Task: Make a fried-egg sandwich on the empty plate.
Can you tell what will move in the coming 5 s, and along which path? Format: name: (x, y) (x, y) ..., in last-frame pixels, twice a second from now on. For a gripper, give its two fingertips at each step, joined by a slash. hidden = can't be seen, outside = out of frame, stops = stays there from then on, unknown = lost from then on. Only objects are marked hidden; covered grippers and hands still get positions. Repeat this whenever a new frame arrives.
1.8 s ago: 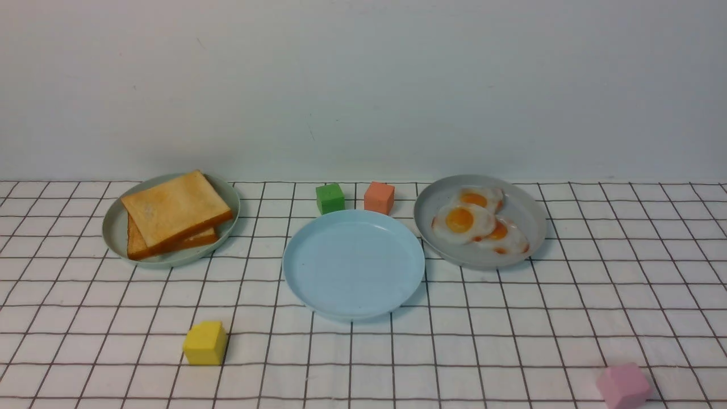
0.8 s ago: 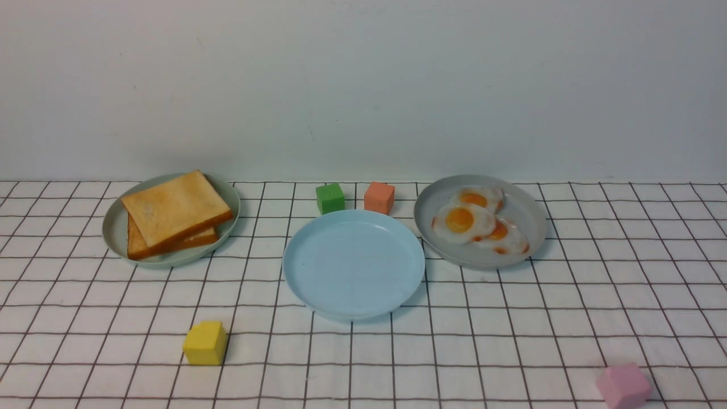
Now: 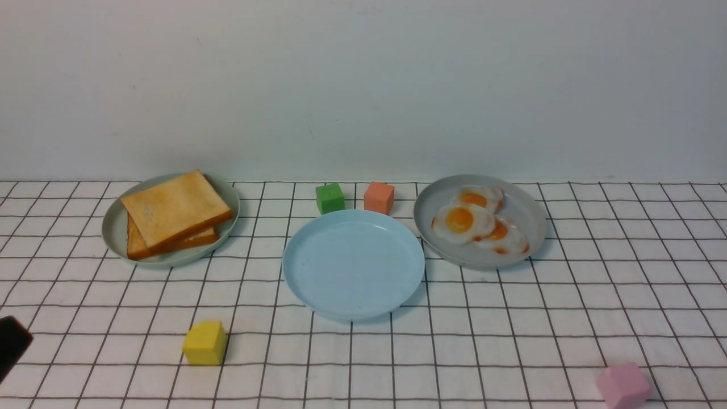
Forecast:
toast slice: (176, 210) (176, 210) (176, 210) (174, 211) (164, 215) (153, 220) (239, 235) (348, 252) (357, 268) stops
robot's left gripper: (8, 340)/(8, 340) (142, 276)/(142, 276) (214, 240)/(214, 240) (192, 210)/(195, 211) (181, 212)/(207, 228) (189, 223)/(194, 227) (263, 172)/(267, 175) (380, 251)/(386, 256) (354, 212)/(385, 231) (196, 222)/(196, 222) (64, 368)/(64, 368)
robot's right gripper: outside outside outside (722, 373)/(723, 373) (721, 369)/(722, 368) (710, 369)/(712, 367) (715, 374)/(718, 372) (724, 397)/outside (698, 358)/(703, 355) (528, 238)/(540, 236) (483, 211)/(514, 215)

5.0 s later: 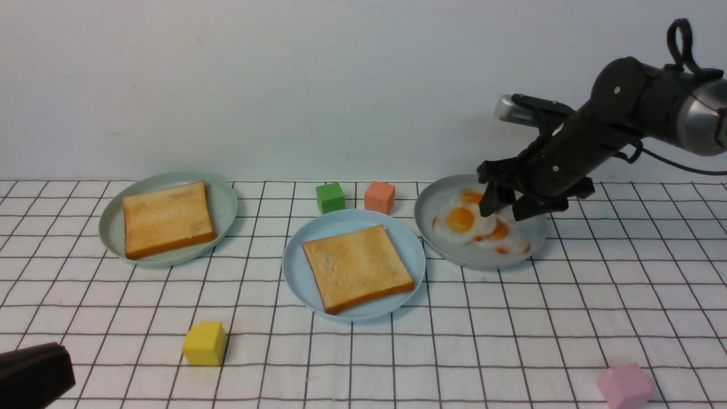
fried egg: (462, 223) (462, 223) (462, 222) (462, 221) (466, 218) (472, 214) (426, 224) (348, 242) (348, 250) (360, 258) (361, 262)
robot's left gripper: (64, 368)/(64, 368) (76, 295)/(76, 295) (78, 295)/(78, 295) (78, 295)/(78, 295) (77, 294)/(77, 294) (77, 294)/(77, 294) (76, 293)/(76, 293) (75, 300)/(76, 300) (77, 309)/(78, 310) (123, 357)/(123, 357) (197, 288)/(197, 288)
robot's right gripper: (483, 211)/(514, 215) (470, 210)/(498, 213) (468, 213)/(496, 216) (467, 204)/(496, 208) (468, 208)/(486, 210) (472, 205)/(478, 206) (461, 152)/(464, 153) (359, 208)/(362, 209) (356, 220)/(360, 222) (410, 205)/(447, 208) (540, 190)/(543, 189)

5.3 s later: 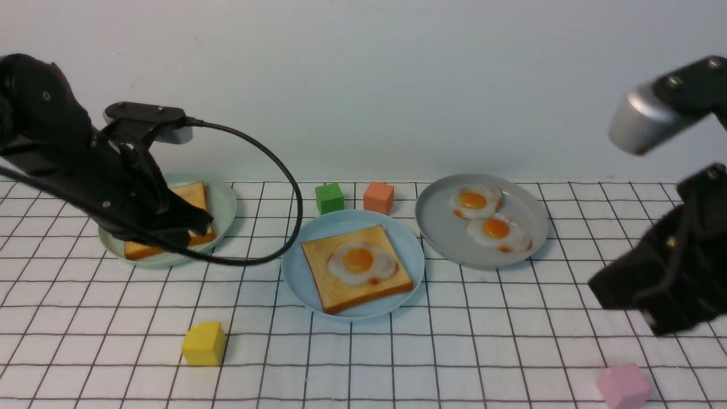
toast slice: (168, 219) (168, 219) (168, 219) (168, 219) (168, 220) (165, 219) (176, 201) (254, 170) (357, 248) stops
robot's left gripper: (183, 247)/(183, 247) (154, 216)/(156, 217) (147, 226)/(166, 242) (156, 217)/(168, 237) (162, 238)/(169, 250) (163, 244)/(163, 244) (180, 201)/(180, 201) (267, 177)/(267, 177) (373, 259)/(373, 259) (367, 272)/(370, 277) (362, 205)/(385, 224)
robot's right gripper: (598, 286)/(599, 285) (646, 324)/(648, 322) (645, 319)/(648, 315) (643, 314)/(646, 310) (638, 308)/(643, 304) (641, 317)/(646, 312) (666, 315)/(671, 309) outside outside stops

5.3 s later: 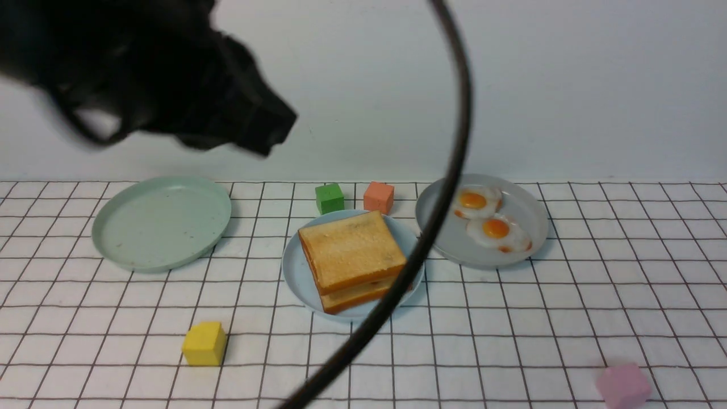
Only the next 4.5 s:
robot's left gripper: (286, 127)/(286, 127) (93, 359)/(93, 359) outside outside outside outside outside outside outside outside

